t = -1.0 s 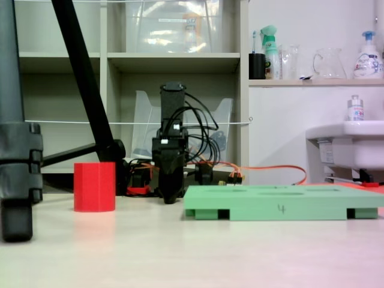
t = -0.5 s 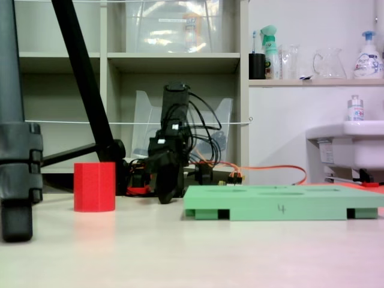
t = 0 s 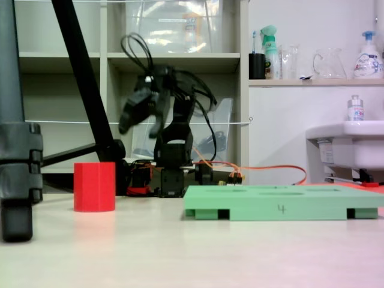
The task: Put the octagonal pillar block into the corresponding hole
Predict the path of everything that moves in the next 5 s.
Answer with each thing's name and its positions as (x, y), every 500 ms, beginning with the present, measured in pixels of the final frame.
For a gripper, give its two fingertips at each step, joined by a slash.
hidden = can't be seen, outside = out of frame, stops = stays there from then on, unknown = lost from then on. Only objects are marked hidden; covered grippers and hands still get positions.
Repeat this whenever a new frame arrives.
red octagonal pillar block: (95, 187) (95, 187) (95, 187) (95, 187) (96, 187) (97, 186) (99, 186) (102, 186) (120, 167) (181, 144) (223, 162)
black robot gripper: (122, 131)/(154, 136) (80, 118)/(124, 131) (72, 135)/(121, 149) (67, 146)/(119, 159) (71, 147)/(121, 160) (75, 153)/(122, 165) (77, 163)/(122, 174) (79, 167)/(124, 177) (99, 150)/(144, 157) (160, 125)/(206, 131) (200, 145)/(248, 149)

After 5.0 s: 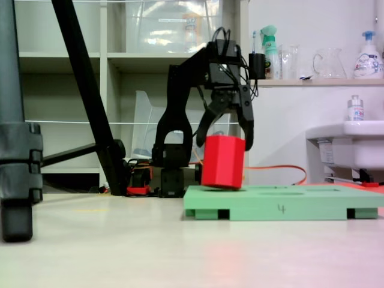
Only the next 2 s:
red octagonal pillar block: (223, 162) (229, 167) (226, 183) (226, 186) (226, 186)
black robot gripper: (200, 145)/(248, 149) (205, 149)/(253, 152) (200, 166)/(252, 170) (212, 128)/(231, 131) (186, 156)/(189, 156)

